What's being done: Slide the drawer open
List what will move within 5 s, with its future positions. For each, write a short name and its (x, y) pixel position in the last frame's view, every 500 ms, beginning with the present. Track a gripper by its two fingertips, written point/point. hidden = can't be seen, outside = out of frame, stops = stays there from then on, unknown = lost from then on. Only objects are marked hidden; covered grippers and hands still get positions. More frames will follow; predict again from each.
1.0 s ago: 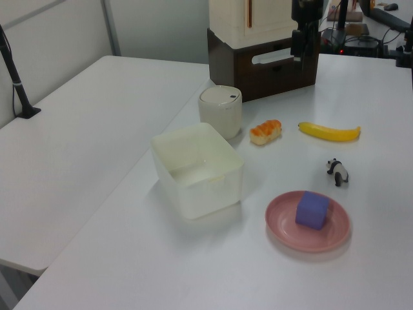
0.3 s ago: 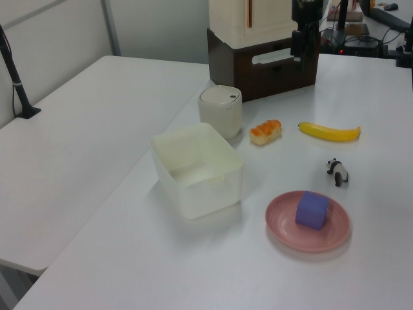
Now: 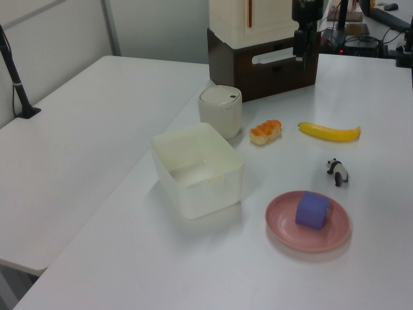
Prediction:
gripper: (308, 54)/(299, 66) (307, 48)/(309, 59) (292, 46)/(298, 60) (279, 47)/(287, 63) (279, 50)/(286, 65) (280, 56)/(286, 68) (279, 52)/(285, 65) (278, 50)/(282, 59) (278, 51)/(282, 60) (279, 57)/(281, 60) (279, 58)/(281, 60)

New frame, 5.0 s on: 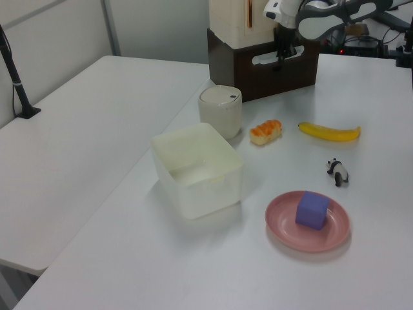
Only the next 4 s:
dark brown drawer with white handle: (278, 54) (279, 55) (281, 57) (282, 59) stops
gripper: (279, 58)/(281, 60) (281, 58)/(282, 61) (286, 62)/(288, 64) (289, 64)/(291, 67) (291, 66)/(293, 68) (292, 68)/(294, 71) (288, 66)/(298, 80) (290, 66)/(293, 82) (301, 56)/(293, 70)

